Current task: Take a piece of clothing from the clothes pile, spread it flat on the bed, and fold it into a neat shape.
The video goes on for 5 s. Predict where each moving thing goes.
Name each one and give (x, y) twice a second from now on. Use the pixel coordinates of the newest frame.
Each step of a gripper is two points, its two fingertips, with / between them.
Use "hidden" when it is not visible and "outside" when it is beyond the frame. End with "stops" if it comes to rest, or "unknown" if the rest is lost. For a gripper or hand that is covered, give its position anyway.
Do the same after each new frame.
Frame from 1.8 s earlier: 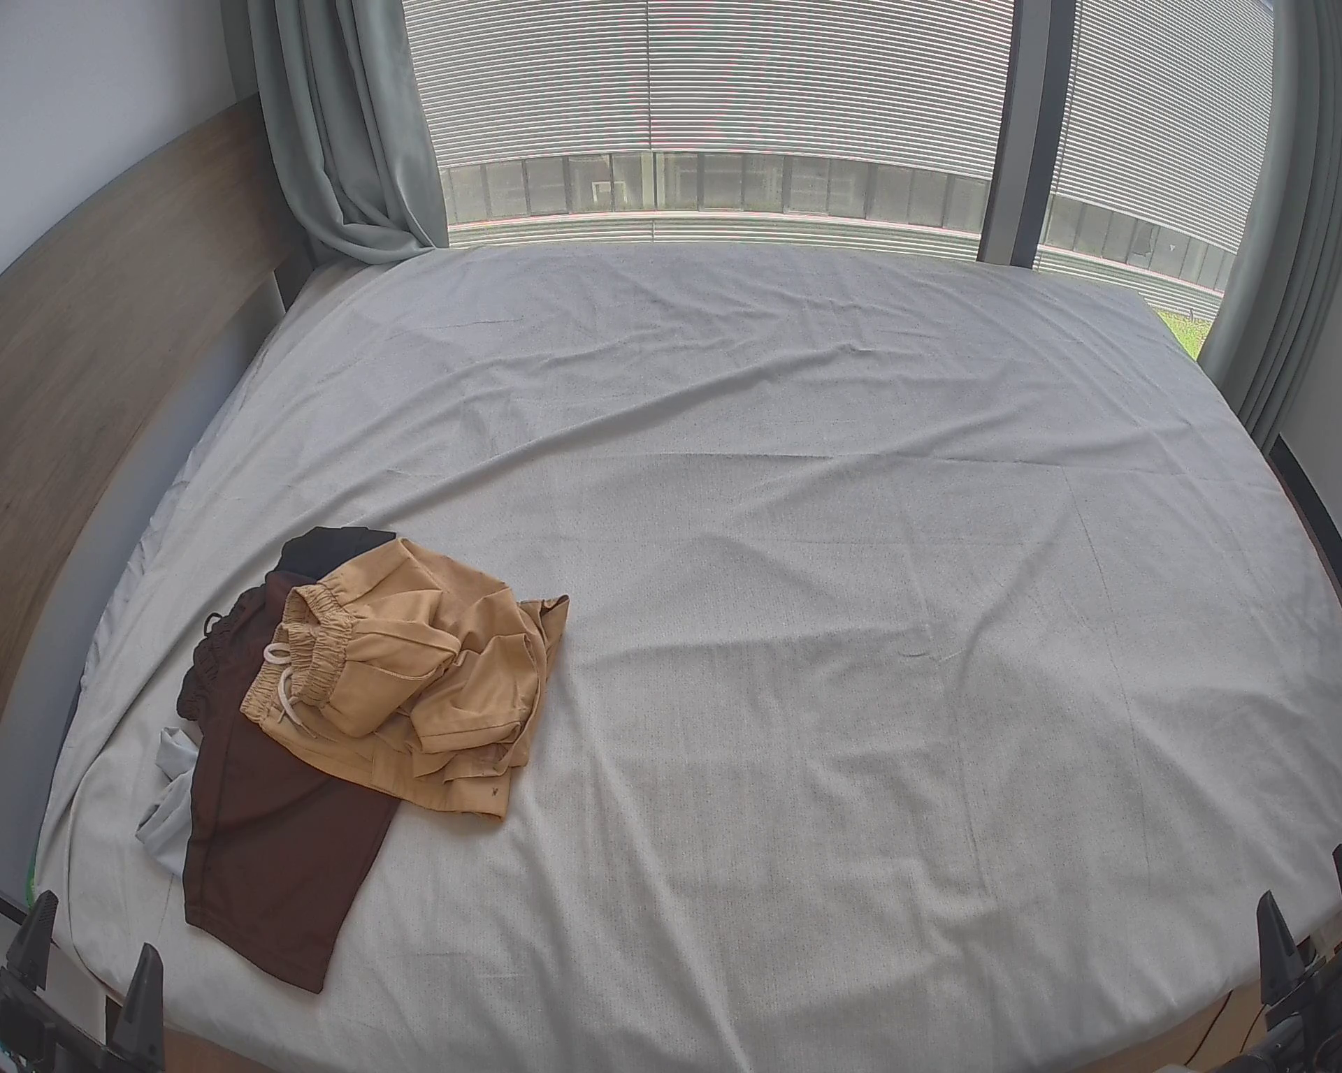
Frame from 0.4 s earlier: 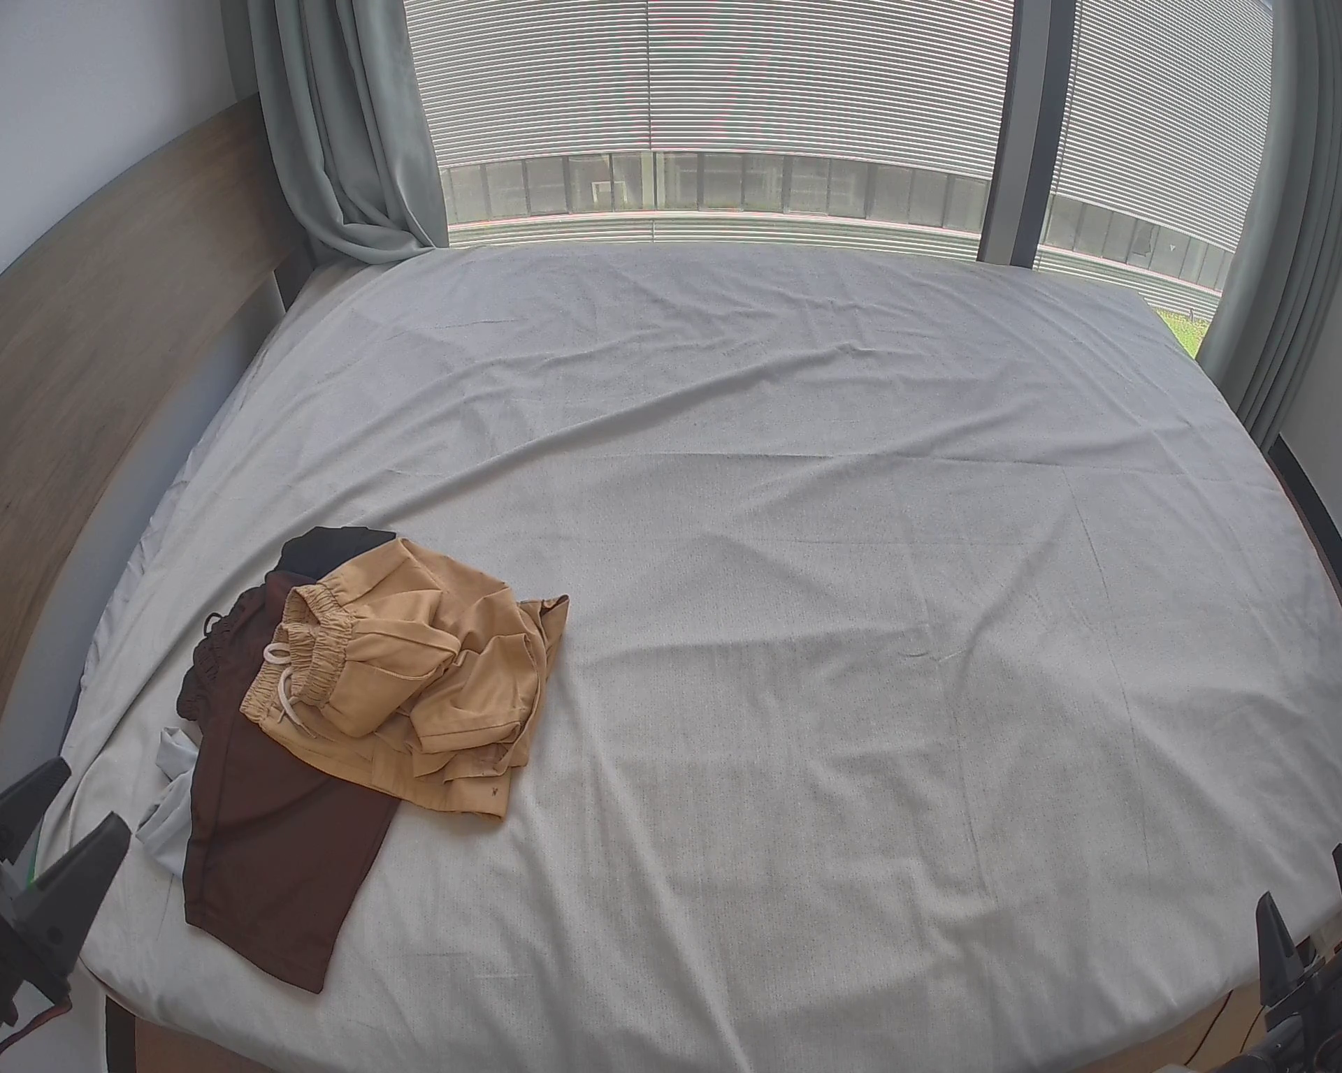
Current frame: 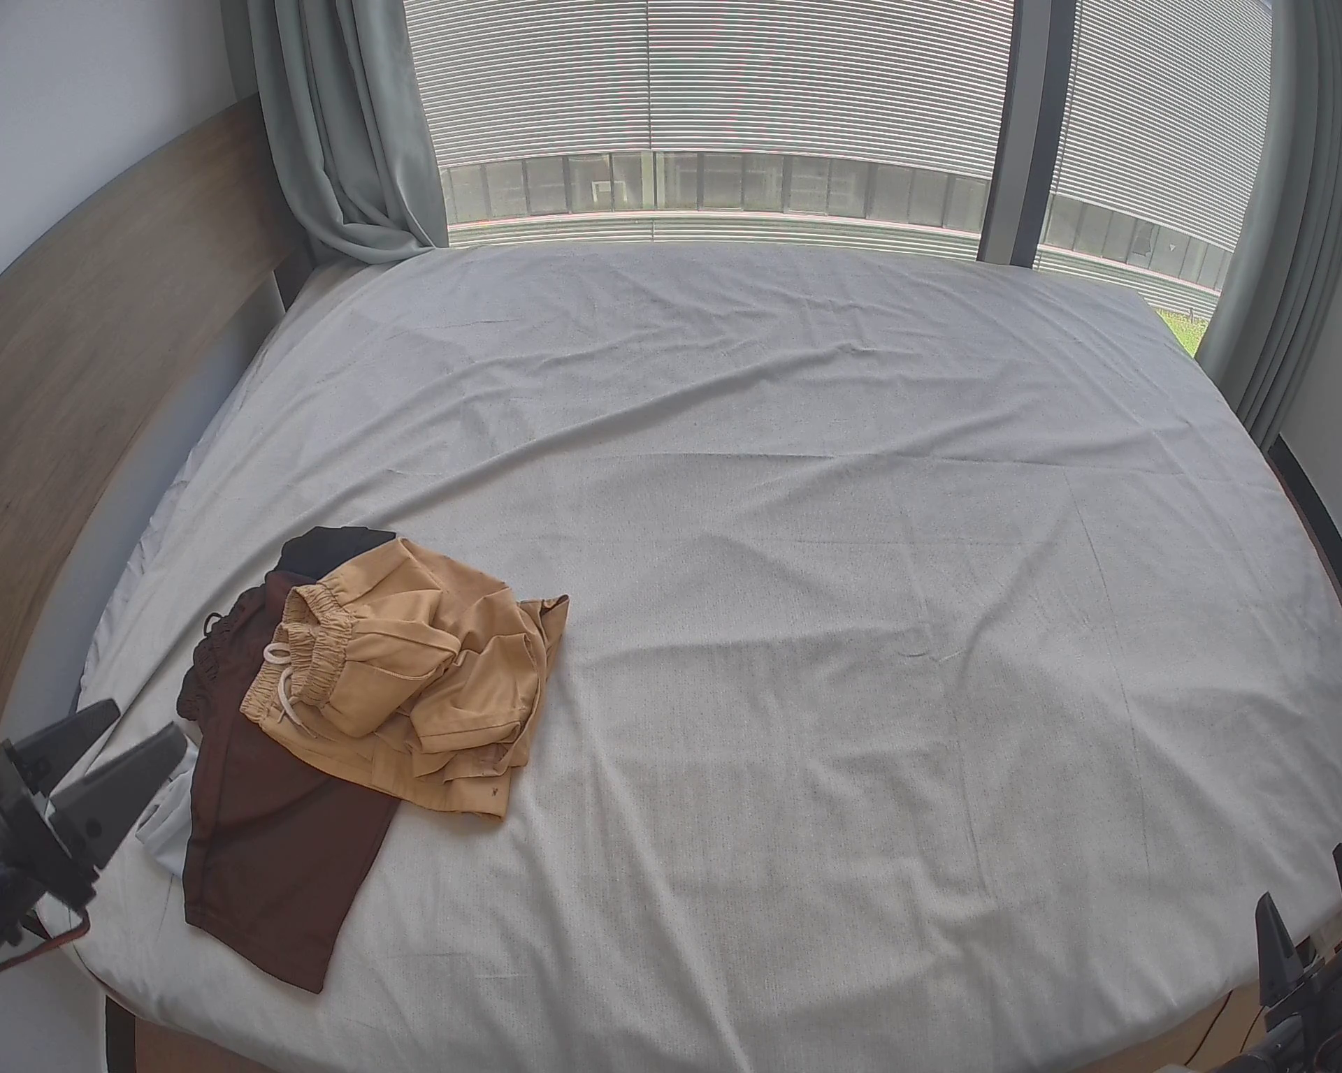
robot's left gripper: (116, 684)/(178, 706) (168, 653)/(230, 655) (207, 626)/(262, 622) (231, 616)/(283, 603) (256, 623)/(307, 612) (280, 627)/(330, 617) (297, 632)/(346, 626) (325, 639)/(371, 635) (361, 643)/(407, 646) (373, 652)/(409, 656) (391, 655)/(394, 655)

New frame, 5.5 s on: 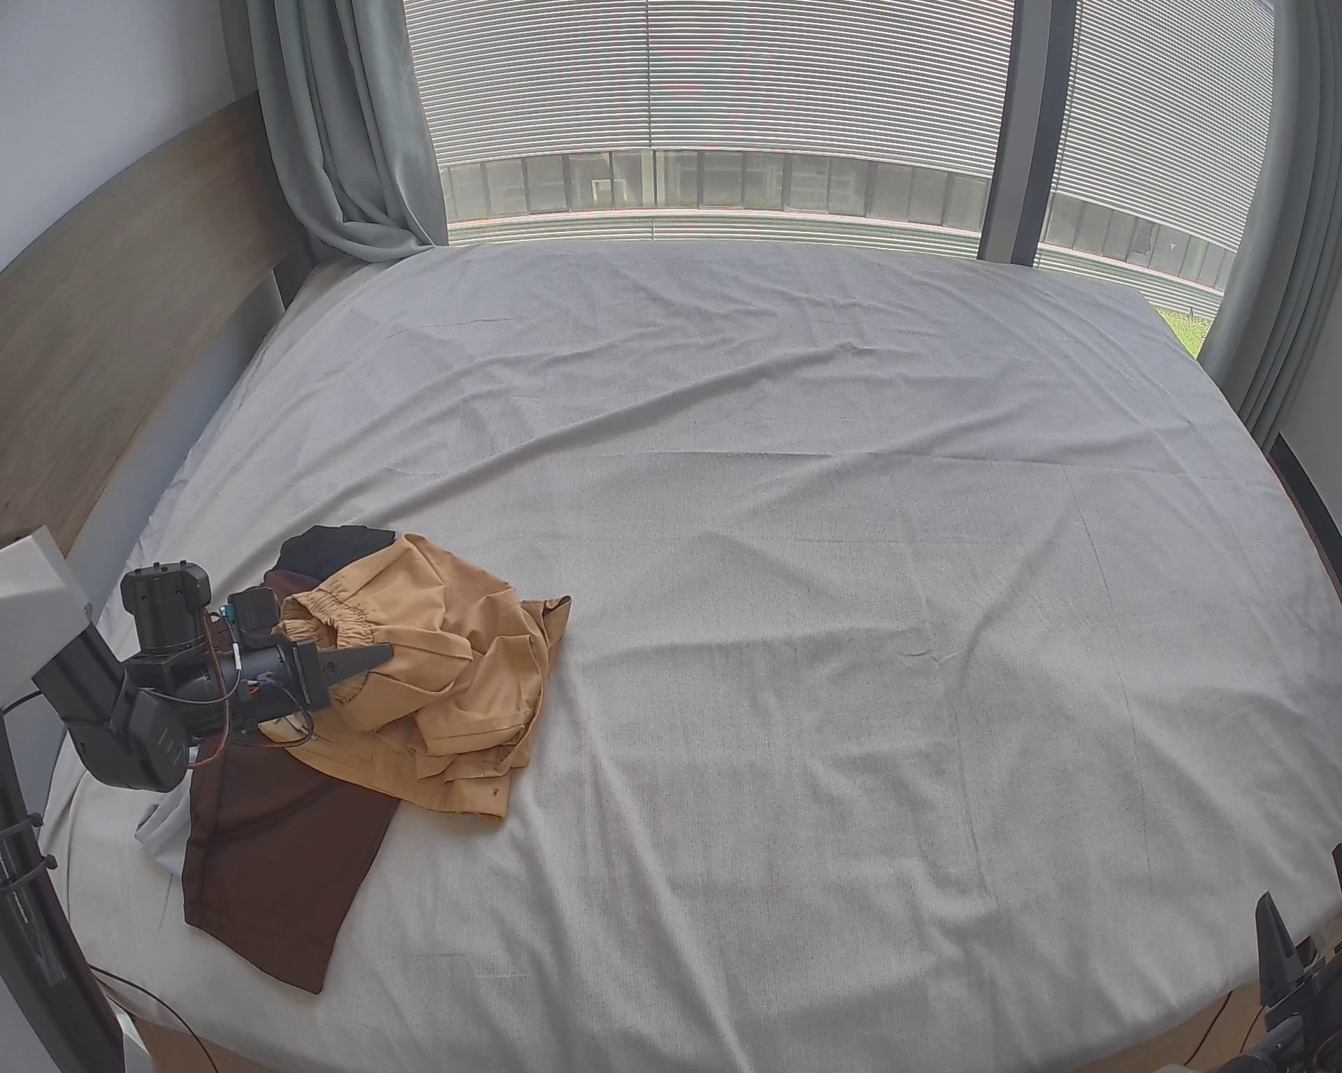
tan drawstring shorts: (417, 675) (419, 671) (421, 671) (429, 664) (448, 654) (481, 643) (550, 635) (661, 650) (762, 680) (858, 700) (946, 677)
robot's left gripper: (385, 646)/(387, 646) (394, 598)/(396, 596) (401, 583)/(403, 581) (420, 519)/(421, 515) (449, 497)/(450, 492) (499, 459)/(499, 452) (579, 433)/(579, 425) (738, 398)/(739, 388) (880, 388)/(882, 378) (1027, 414)/(1029, 404) (1044, 302)/(1044, 291)

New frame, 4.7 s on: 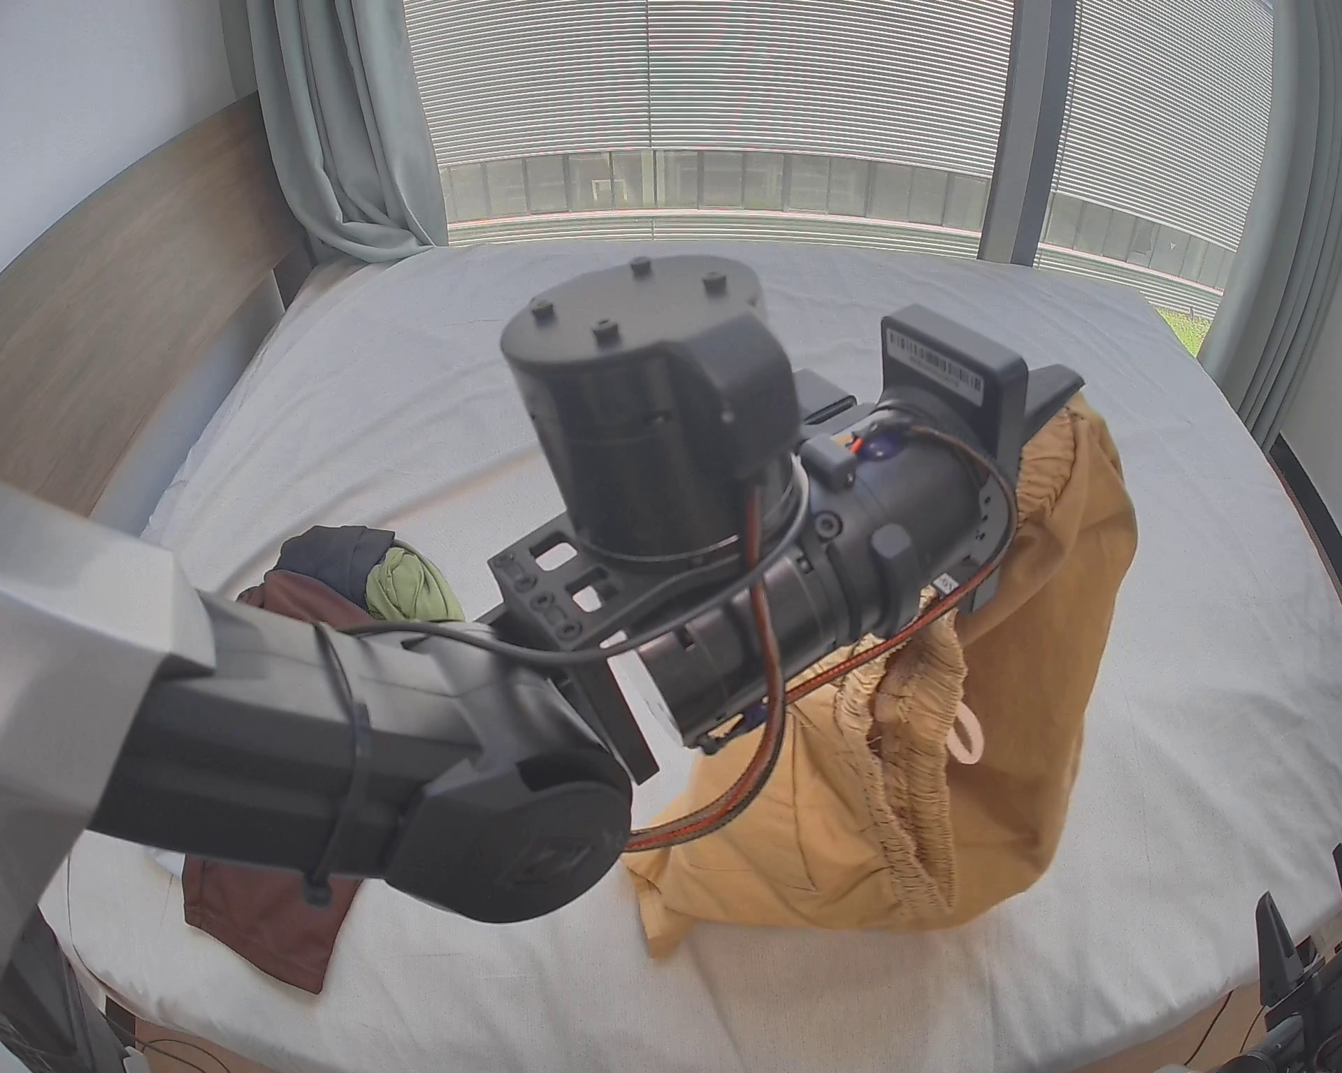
tan drawstring shorts: (906, 704) (887, 693) (760, 726) (676, 745) (649, 754) (645, 786) stops
robot's left gripper: (1076, 369)/(1077, 358) (929, 382)/(930, 372) (646, 517)/(648, 510) (521, 569)/(522, 564) (463, 584)/(464, 581) (459, 686)/(461, 685) (432, 666)/(434, 666) stops
robot's right gripper: (1271, 889)/(1340, 844) (1271, 889)/(1340, 844) (1271, 889)/(1340, 844) (1270, 889)/(1340, 844) (1270, 889)/(1340, 844) (1271, 889)/(1340, 844) (1270, 889)/(1340, 843) (1325, 838)/outside (1329, 789)/outside (1254, 672)/(1279, 684) (1132, 594)/(1175, 618)

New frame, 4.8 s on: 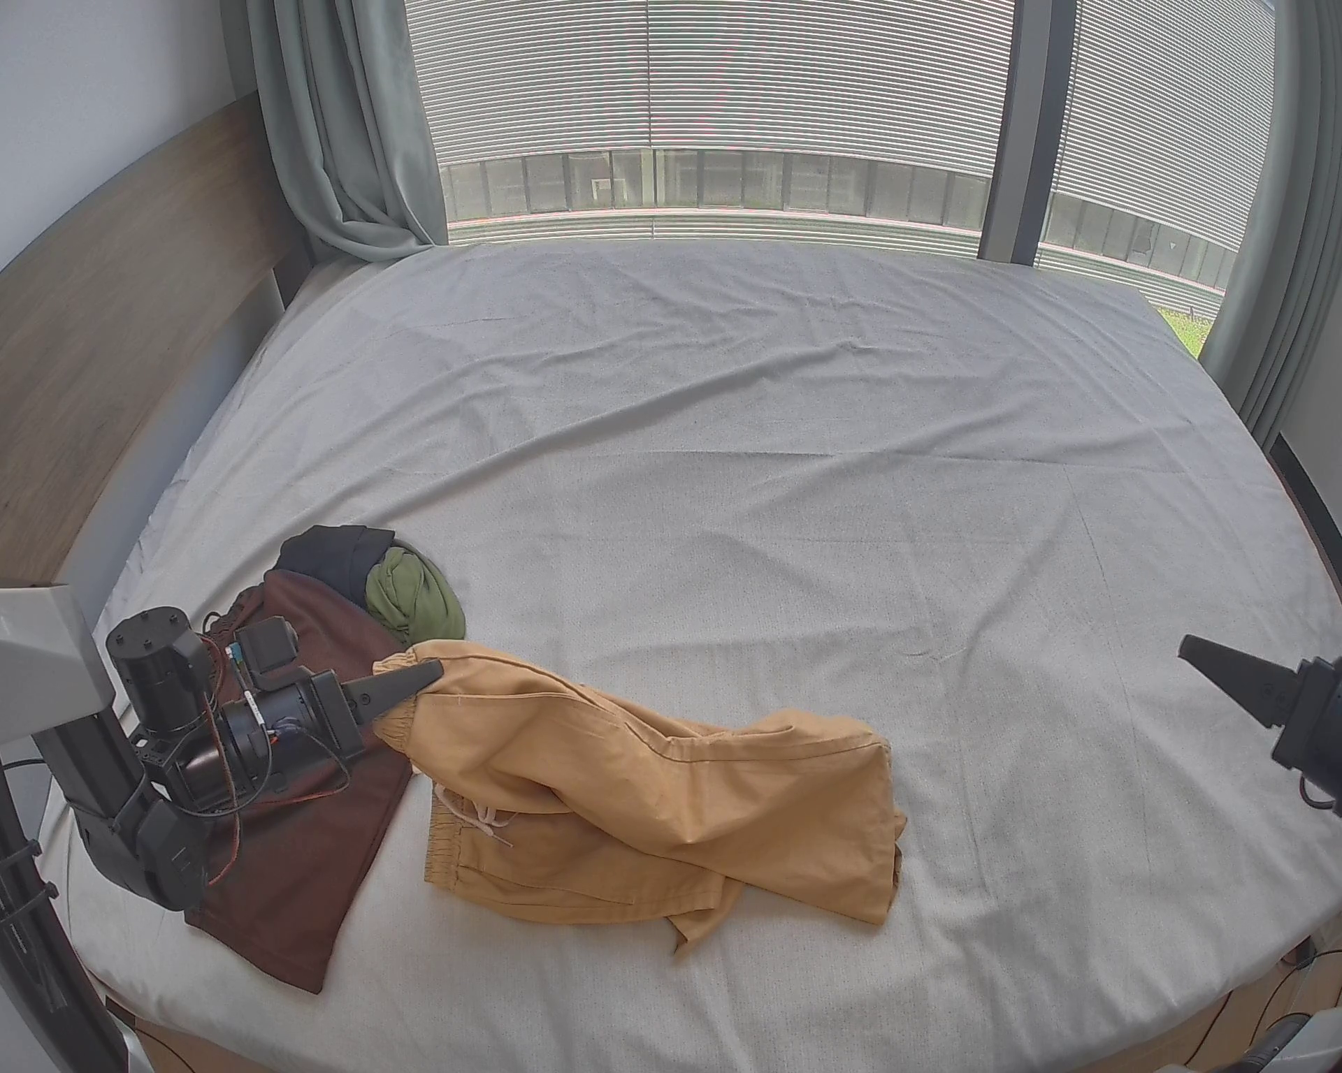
robot's left gripper: (434, 666)/(436, 666) (434, 664)/(436, 664) (431, 659)/(433, 658) (429, 656)/(431, 656) (424, 656)/(426, 656) (423, 669)/(425, 670) (416, 662)/(419, 663) (409, 655)/(411, 655) stops
robot's right gripper: (1180, 634)/(1216, 652) (1087, 584)/(1134, 609) (1012, 641)/(1063, 659) (958, 672)/(1009, 691) (908, 710)/(960, 729) (868, 730)/(917, 754) (845, 730)/(884, 760) (857, 738)/(890, 769) (869, 734)/(896, 763) (853, 735)/(881, 766) (840, 723)/(868, 753)

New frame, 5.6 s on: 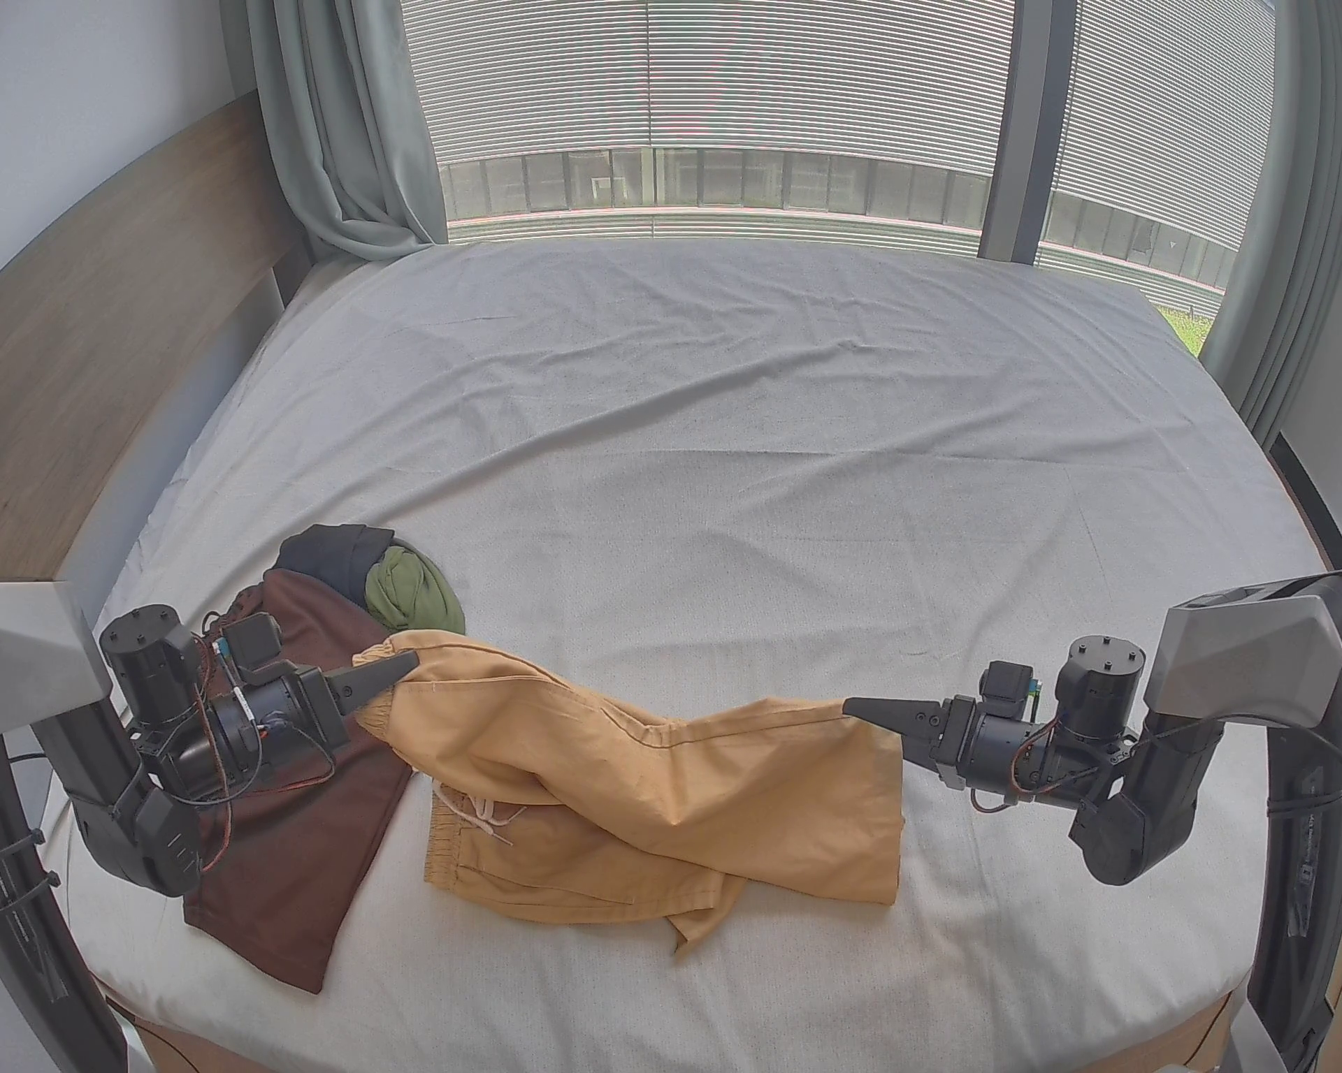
tan drawstring shorts: (635, 786) (635, 784) (635, 784) (635, 782) (642, 777) (649, 767) (653, 756) (658, 740) (661, 721) (663, 696) (663, 677)
robot's left gripper: (408, 655)/(411, 655) (409, 656)/(411, 656) (410, 656)/(412, 657) (411, 657)/(413, 657) (416, 656)/(418, 657) (416, 645)/(418, 646) (416, 629)/(419, 629) (407, 606)/(409, 607) (396, 577)/(398, 577) (379, 540)/(381, 541) (369, 524)/(371, 525)
robot's right gripper: (850, 700)/(874, 730) (840, 686)/(863, 714) (826, 684)/(850, 710) (839, 704)/(840, 705) (868, 698)/(869, 699) (908, 673)/(909, 674) (938, 654)/(939, 654) (952, 630)/(953, 631) (972, 589)/(973, 590) (1007, 545)/(1007, 545) (1025, 527)/(1025, 528)

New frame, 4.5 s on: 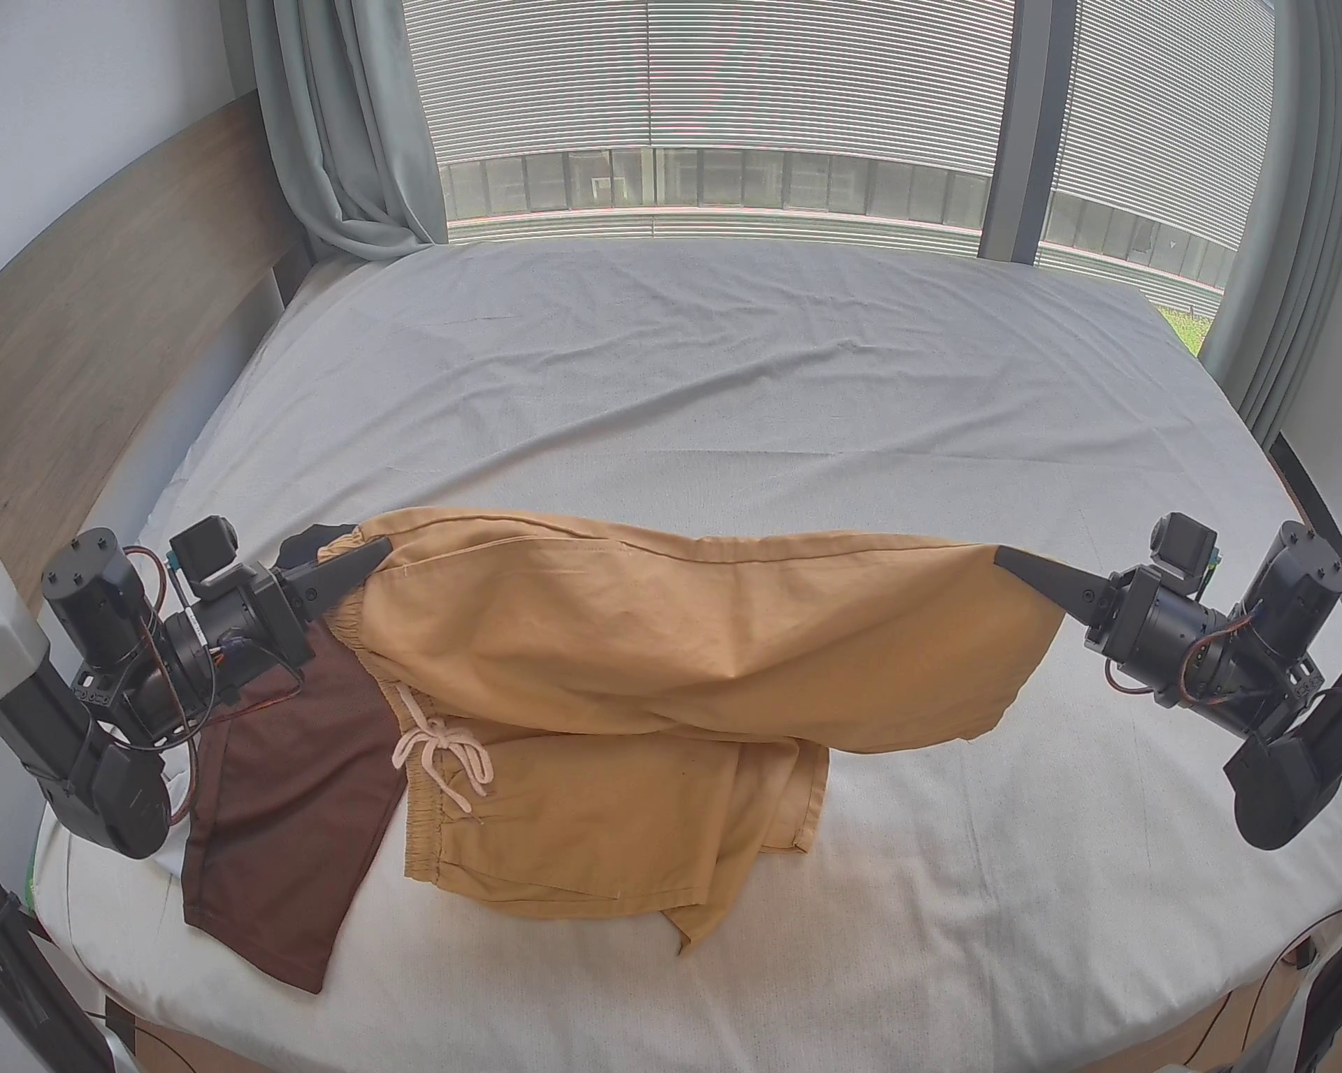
tan drawstring shorts: (663, 696) (663, 677) (663, 670) (663, 662) (646, 646) (644, 651) (644, 660) (644, 666) (644, 671) (635, 698) (635, 698)
robot's left gripper: (379, 540)/(381, 541) (369, 524)/(371, 525) (364, 515)/(366, 516) (361, 506)/(363, 507) (364, 485)/(367, 484) (390, 484)/(393, 483) (420, 495)/(422, 494) (436, 487)/(439, 486) (441, 498)/(453, 492) (433, 519)/(476, 493) (419, 549)/(463, 519)
robot's right gripper: (1007, 545)/(1007, 545) (1025, 527)/(1025, 528) (1036, 512)/(1036, 512) (1031, 492)/(1031, 493) (996, 465)/(996, 466) (956, 478)/(957, 479) (933, 484)/(934, 485) (906, 493)/(907, 493) (898, 488)/(899, 490) (887, 498)/(914, 522) (885, 608)/(920, 617)

